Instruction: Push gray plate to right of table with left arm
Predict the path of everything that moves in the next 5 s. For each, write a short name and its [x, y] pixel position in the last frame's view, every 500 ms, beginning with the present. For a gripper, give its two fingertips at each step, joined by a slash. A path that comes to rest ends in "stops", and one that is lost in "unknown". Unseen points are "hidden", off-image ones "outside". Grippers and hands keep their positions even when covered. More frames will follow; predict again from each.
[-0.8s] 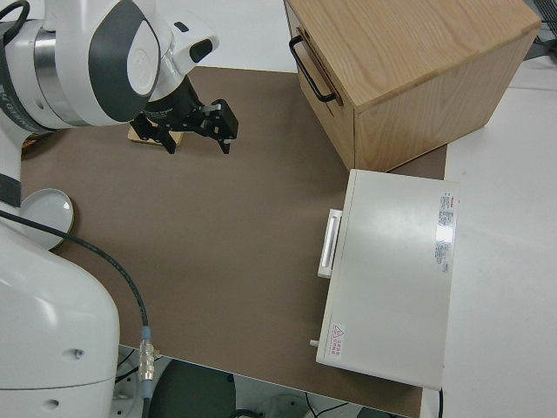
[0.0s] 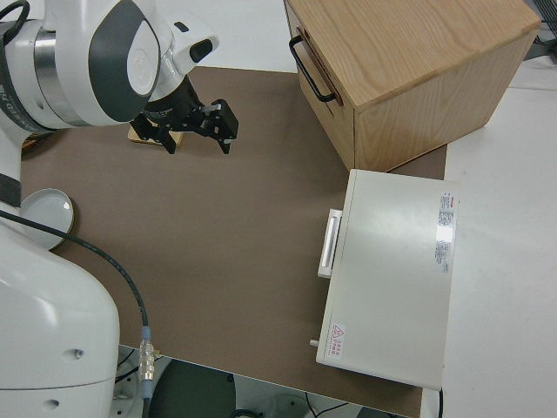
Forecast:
gray plate: [43, 220] [43, 220] [43, 220] [43, 220] [43, 220] [43, 220] [43, 220] [47, 222] [55, 225] [65, 228] [106, 236]
left gripper: outside outside outside outside outside outside outside outside outside [40, 229]/[37, 218] [79, 238]/[77, 226]

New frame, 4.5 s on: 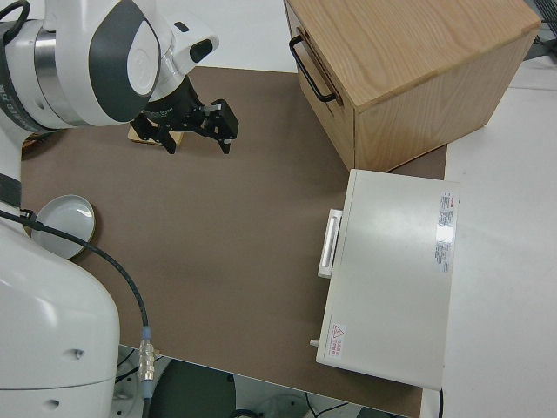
gray plate: [63, 227] [103, 236] [143, 244] [182, 252] [193, 250] [203, 249] stops
left gripper: [37, 228]/[35, 218] [77, 237]/[75, 226] [116, 247]/[114, 234] [153, 255]/[152, 241] [163, 254]/[163, 240] [173, 253]/[172, 239] [177, 249]/[162, 242] [151, 233]/[128, 229] [114, 212]/[84, 210] [89, 199]/[56, 198] outside

